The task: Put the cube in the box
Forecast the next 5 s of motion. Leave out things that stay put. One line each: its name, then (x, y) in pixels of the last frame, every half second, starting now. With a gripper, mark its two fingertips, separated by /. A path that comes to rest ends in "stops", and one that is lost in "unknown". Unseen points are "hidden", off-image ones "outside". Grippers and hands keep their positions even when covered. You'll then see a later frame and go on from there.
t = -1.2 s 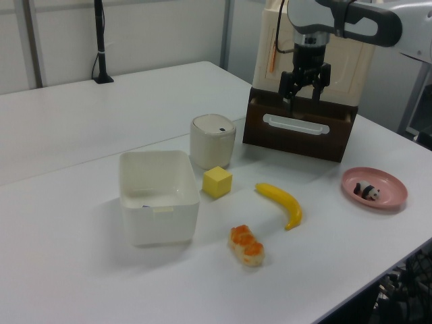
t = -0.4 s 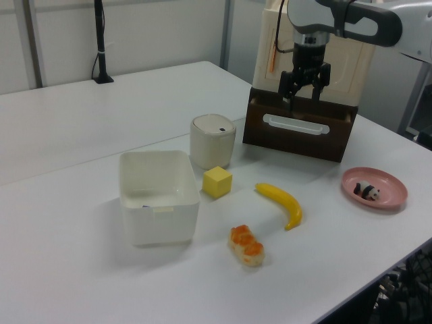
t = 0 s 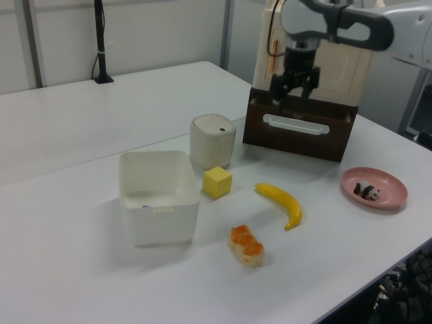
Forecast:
yellow cube: (217, 182) (217, 182) (217, 182) (216, 182) (216, 181) (217, 179) (219, 170) (212, 144) (180, 153) (165, 178) (165, 193)
gripper: (301, 104)/(277, 112) (250, 136)/(228, 144) (227, 167)/(207, 177) (225, 178)/(207, 189) (226, 168)/(208, 181) (229, 168)/(213, 181) (228, 162)/(218, 170) (220, 135)/(209, 142) (185, 144)/(170, 150) (180, 150)/(153, 160) (202, 130)/(175, 138)

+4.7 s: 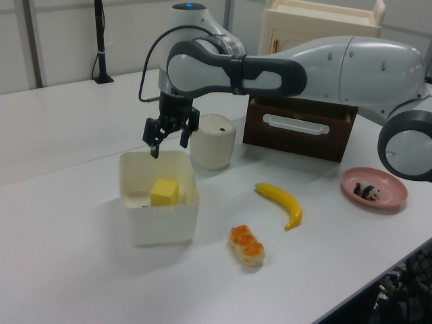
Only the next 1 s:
gripper: (182, 146)/(155, 155) (236, 111)/(208, 118) (288, 102)/(259, 106)

